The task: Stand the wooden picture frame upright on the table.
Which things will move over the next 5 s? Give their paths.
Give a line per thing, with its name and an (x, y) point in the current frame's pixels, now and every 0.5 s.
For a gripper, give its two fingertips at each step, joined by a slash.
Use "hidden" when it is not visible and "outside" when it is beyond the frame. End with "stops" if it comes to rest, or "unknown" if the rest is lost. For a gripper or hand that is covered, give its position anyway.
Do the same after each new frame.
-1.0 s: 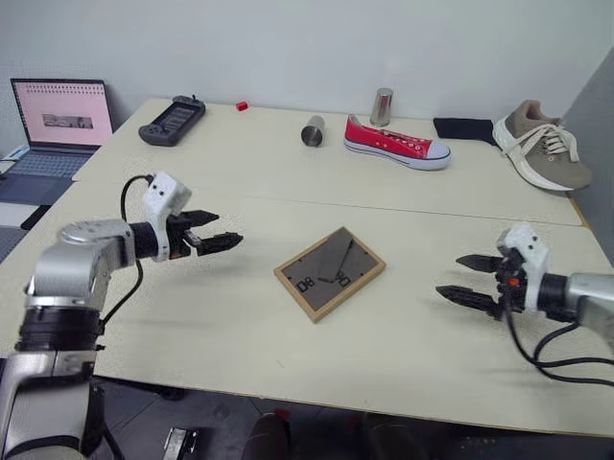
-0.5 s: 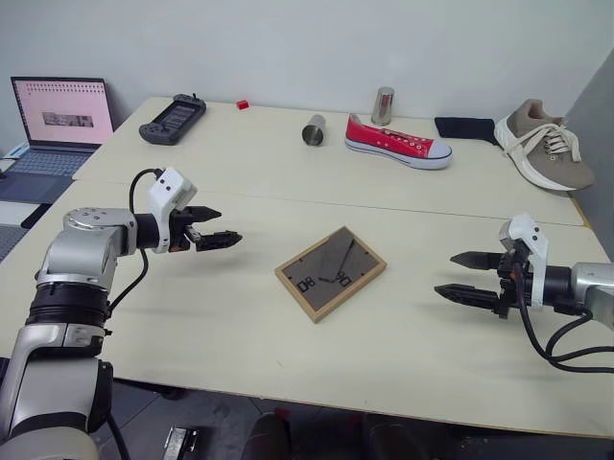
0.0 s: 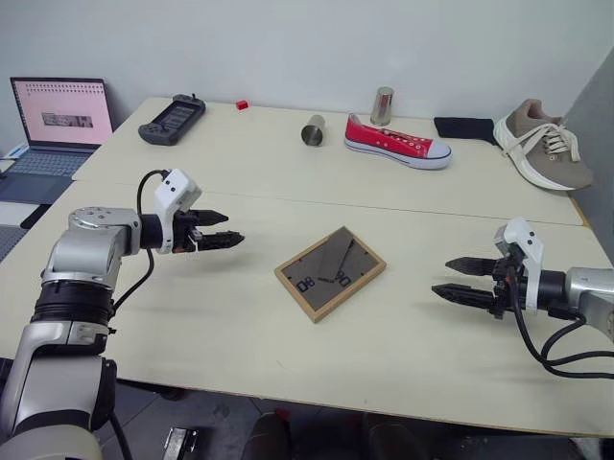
wooden picture frame: (330, 273) (330, 273) (330, 273) (326, 272) (326, 273) (325, 273) (325, 273) (317, 264) (309, 256) (302, 241) (302, 231)
left gripper: (245, 237)/(229, 218) (259, 235)/(257, 230) (292, 257)/(290, 255) (293, 291)/(291, 288) (294, 290)/(288, 292) (295, 288)/(286, 296) (300, 286)/(287, 298) (305, 283)/(293, 294) (310, 281)/(299, 289) (304, 270)/(294, 278) (301, 262)/(292, 270)
right gripper: (431, 287)/(445, 264) (421, 282)/(422, 279) (372, 291)/(373, 288) (356, 261)/(357, 258) (358, 263)/(359, 261) (360, 265)/(362, 263) (355, 269)/(356, 266) (349, 271)/(350, 268) (344, 272)/(345, 269) (330, 259)/(336, 250) (307, 238)/(321, 219)

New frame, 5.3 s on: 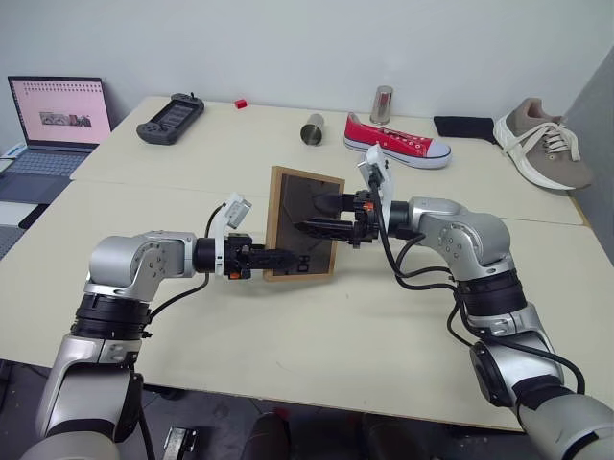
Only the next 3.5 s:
wooden picture frame: (302, 225) (310, 233) (318, 245) (325, 256) (324, 258) (326, 256) (324, 209) (313, 195)
left gripper: (299, 258)/(291, 265) (305, 263)/(295, 271) (311, 269)/(301, 277) (317, 276)/(306, 284) (319, 279)/(309, 287) (311, 268)/(298, 281) (282, 244)/(260, 241) (266, 239)/(238, 218)
right gripper: (294, 225)/(312, 200) (311, 226)/(325, 215) (335, 221)/(340, 231) (360, 216)/(355, 247) (348, 225)/(352, 247) (350, 230)/(352, 243) (341, 220)/(347, 217) (322, 228)/(331, 218)

